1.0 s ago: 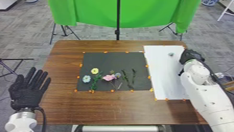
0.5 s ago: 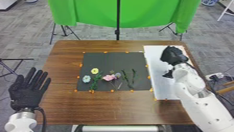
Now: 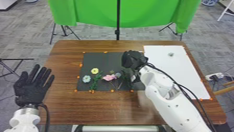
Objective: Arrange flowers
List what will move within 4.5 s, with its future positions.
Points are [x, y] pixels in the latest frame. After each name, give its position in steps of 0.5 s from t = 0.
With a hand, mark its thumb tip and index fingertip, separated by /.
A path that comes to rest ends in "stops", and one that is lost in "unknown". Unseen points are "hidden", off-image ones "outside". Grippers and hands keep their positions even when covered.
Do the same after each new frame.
small pale blue flower: [171, 54] [171, 54] hidden hidden hidden hidden [144, 78] [141, 81] stops
left hand: [25, 73]/[38, 65] [25, 71]/[37, 64] [25, 71]/[38, 64] [26, 71]/[38, 63] [26, 71]/[39, 63] [27, 70]/[39, 63] [29, 70]/[41, 63] [27, 70]/[38, 62] [19, 67]/[33, 59] [8, 65]/[24, 55]
right hand: [125, 66]/[123, 65] [127, 72]/[123, 71] [143, 67]/[139, 66] [158, 62]/[155, 62] [168, 60]/[165, 60] [156, 69]/[153, 68] [146, 77]/[142, 76] [150, 71]/[143, 67] [180, 52]/[163, 48] [188, 53]/[171, 46]

